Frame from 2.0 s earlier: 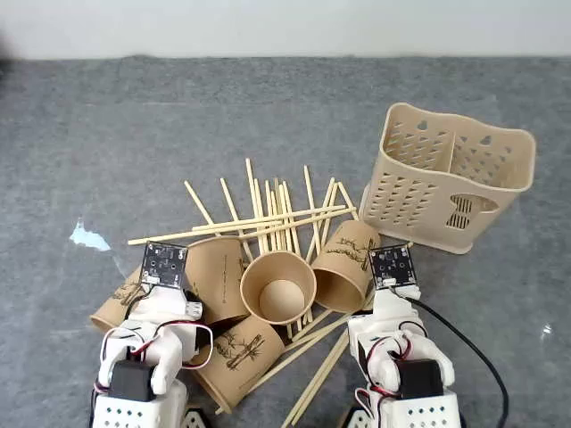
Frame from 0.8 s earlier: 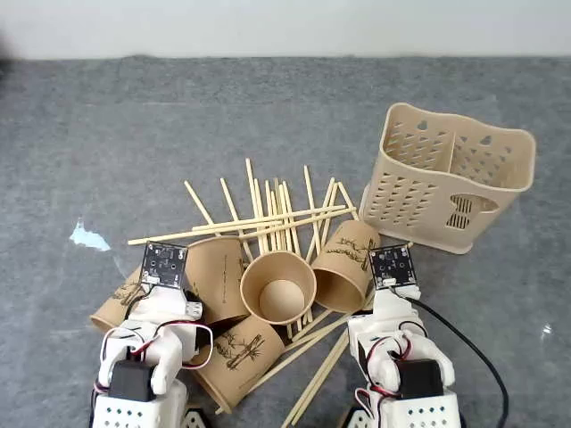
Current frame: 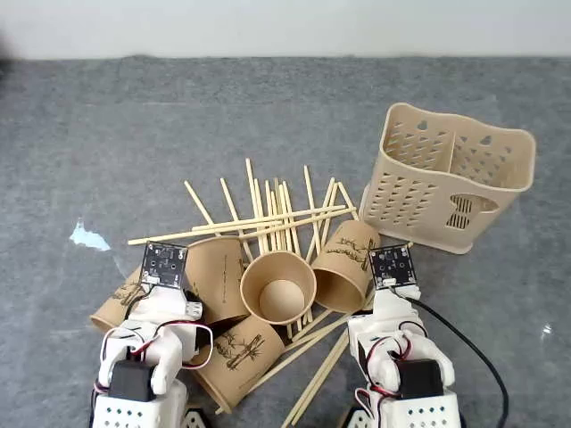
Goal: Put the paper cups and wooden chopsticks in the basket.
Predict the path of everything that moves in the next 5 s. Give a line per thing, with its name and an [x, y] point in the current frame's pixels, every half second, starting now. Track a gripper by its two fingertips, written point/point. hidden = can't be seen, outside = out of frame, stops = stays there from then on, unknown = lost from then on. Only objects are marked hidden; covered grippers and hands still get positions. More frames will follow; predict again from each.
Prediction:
brown paper cup: [346, 266] [346, 266] [346, 266] [346, 266] [346, 266] [346, 266] [350, 266] [359, 268] [368, 269] [404, 248] [461, 205]
right gripper: [378, 292]/[387, 292] [378, 292]/[387, 292] [386, 292]/[395, 292] [390, 286]/[399, 284] [370, 282]/[380, 278] [348, 282]/[378, 259] [352, 281]/[377, 259] [370, 279]/[390, 261] [389, 277]/[403, 263] [432, 258]/[447, 248] [492, 219]/[511, 212]

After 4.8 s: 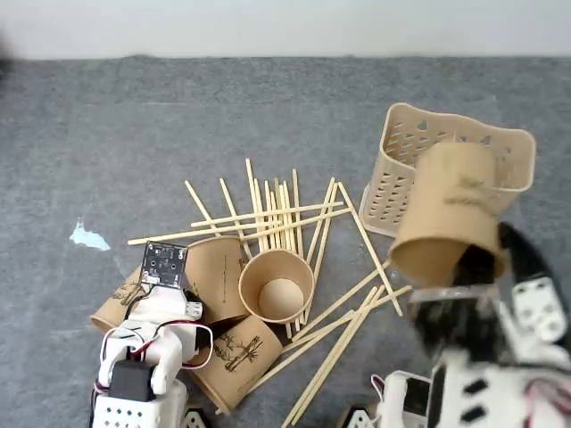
brown paper cup: [451, 215] [477, 189] [492, 172] [497, 165] [505, 157] [497, 159] [491, 162] stops
right gripper: [481, 232]/[501, 223] [509, 199]/[525, 195] [525, 173]/[538, 173] [522, 164]/[534, 166] [521, 161]/[535, 164] [515, 150]/[539, 153] [482, 154]/[515, 154] [415, 183]/[451, 177] [346, 225]/[382, 212] [298, 268]/[330, 249] [293, 278]/[320, 260]

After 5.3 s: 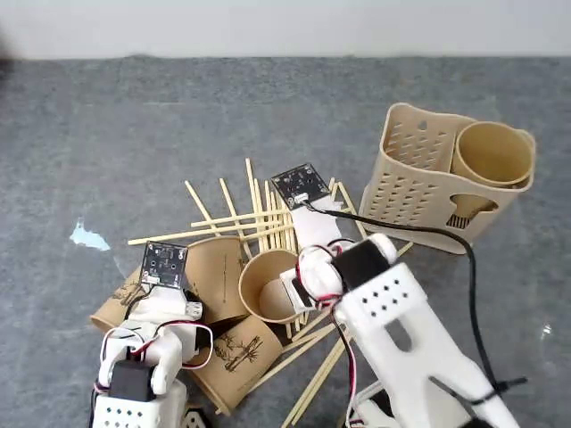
brown paper cup: [277, 286] [277, 281] [338, 244] [414, 199] [491, 153] [502, 148] [497, 153] [493, 157] stops
brown paper cup: [136, 301] [136, 301] [136, 301] [136, 301] [136, 301] [136, 301] [136, 301] [136, 301] [141, 305] [147, 309] [150, 312]
brown paper cup: [235, 363] [229, 371] stops
left gripper: [171, 291]/[180, 292] [171, 291]/[180, 292] [171, 291]/[180, 292] [171, 291]/[180, 292] [171, 291]/[180, 292] [171, 291]/[180, 292] [171, 291]/[180, 292] [171, 291]/[180, 292] [160, 282]/[169, 283] [145, 270]/[154, 270] [62, 304]/[70, 302]
right gripper: [298, 280]/[319, 266] [305, 272]/[318, 264] [366, 240]/[378, 236] [440, 202]/[453, 202] [514, 164]/[527, 167] [469, 195]/[490, 191] [394, 243]/[424, 230] [332, 287]/[369, 264] [333, 297]/[368, 272] [336, 303]/[370, 278] [327, 309]/[360, 284]

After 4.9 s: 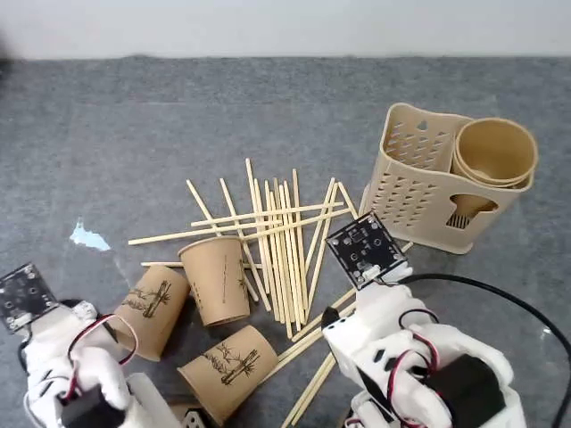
brown paper cup: [150, 312] [150, 312] [150, 312] [150, 311] [148, 298] [127, 288] [92, 264] [86, 228] [183, 183] [291, 148] [422, 120]
left gripper: [59, 303]/[67, 300] [84, 309]/[93, 314] [99, 314]/[119, 334] [109, 308]/[130, 333] [115, 301]/[130, 319] [101, 291]/[110, 300] [68, 262]/[76, 267] [54, 223]/[64, 227] [131, 173]/[141, 178] [243, 112]/[252, 116] [379, 82]/[388, 82]
right gripper: [327, 309]/[360, 284] [321, 314]/[354, 287] [320, 315]/[353, 288] [320, 315]/[353, 288] [320, 315]/[353, 288] [320, 315]/[353, 288] [368, 293]/[406, 277] [437, 274]/[477, 272] [482, 294]/[510, 299] [481, 303]/[493, 307] [474, 301]/[484, 303]

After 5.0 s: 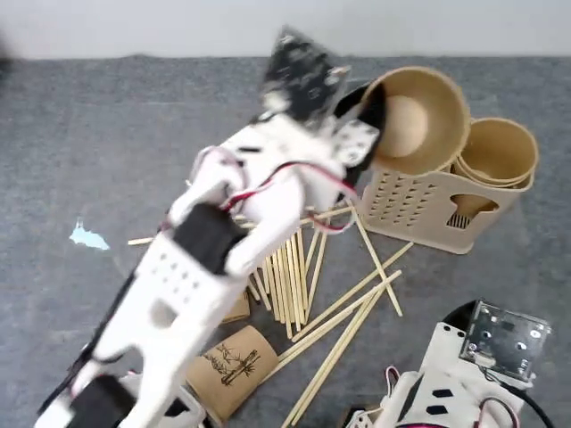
brown paper cup: [415, 121] [516, 102] [517, 128] [500, 145] [497, 149] stops
left gripper: [372, 83]/[381, 84] [474, 63]/[484, 63] [481, 95]/[490, 96] [493, 86]/[525, 103] [461, 64]/[501, 89] [359, 41]/[404, 66] [195, 41]/[249, 60] [194, 156]/[235, 176] [188, 204]/[221, 227] [181, 226]/[208, 248] [181, 234]/[205, 256]

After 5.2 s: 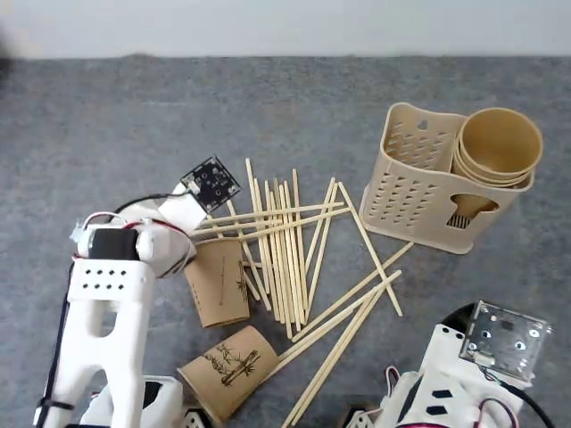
brown paper cup: [217, 281] [217, 281] [219, 281] [221, 280] [235, 265] [247, 240] [244, 251] [243, 281] [246, 296] stops
wooden chopstick: [268, 214] [268, 214] [268, 214] [268, 214] [273, 212] [276, 205] [273, 189] [268, 169] [265, 157] stops
wooden chopstick: [205, 233] [205, 233] [205, 232] [205, 232] [208, 228] [211, 222] [210, 219] stops
wooden chopstick: [281, 228] [281, 228] [281, 228] [281, 228] [285, 225] [288, 215] [286, 210] stops
left gripper: [182, 238]/[205, 260] [190, 256]/[209, 287] [192, 261]/[208, 291] [195, 266]/[207, 295] [207, 260]/[217, 282] [213, 239]/[223, 252] [189, 226]/[205, 242] [146, 225]/[170, 241] [112, 235]/[139, 245] [102, 244]/[131, 250] [84, 244]/[114, 248]
right gripper: [474, 303]/[484, 305] [474, 303]/[484, 305] [474, 303]/[484, 305] [474, 303]/[484, 305] [474, 303]/[484, 305] [474, 303]/[484, 305] [468, 300]/[478, 302] [429, 292]/[441, 291] [358, 281]/[375, 272] [307, 281]/[330, 264] [277, 289]/[302, 268]

